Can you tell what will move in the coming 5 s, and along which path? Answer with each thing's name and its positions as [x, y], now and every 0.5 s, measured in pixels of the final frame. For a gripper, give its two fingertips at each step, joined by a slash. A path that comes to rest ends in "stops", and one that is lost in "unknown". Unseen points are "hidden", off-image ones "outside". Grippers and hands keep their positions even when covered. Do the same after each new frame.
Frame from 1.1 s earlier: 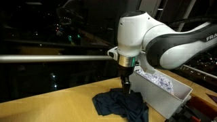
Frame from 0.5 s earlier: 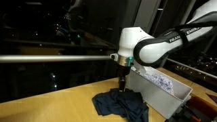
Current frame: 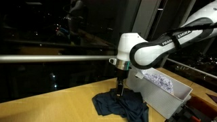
dark navy cloth: [122, 105] [122, 105] [122, 105] [121, 103] [119, 95] [135, 64] [163, 54] [180, 52] [178, 60] [177, 63] [167, 78]
gripper: [118, 88]/[118, 97] [118, 93]/[118, 102] [117, 98]/[117, 104] [118, 95]/[118, 96] [125, 73]/[124, 74] [142, 41]/[142, 41] [174, 22]/[173, 22] [190, 30]/[190, 30] [185, 35]/[184, 35] [186, 35]/[186, 35] [185, 41]/[185, 42]

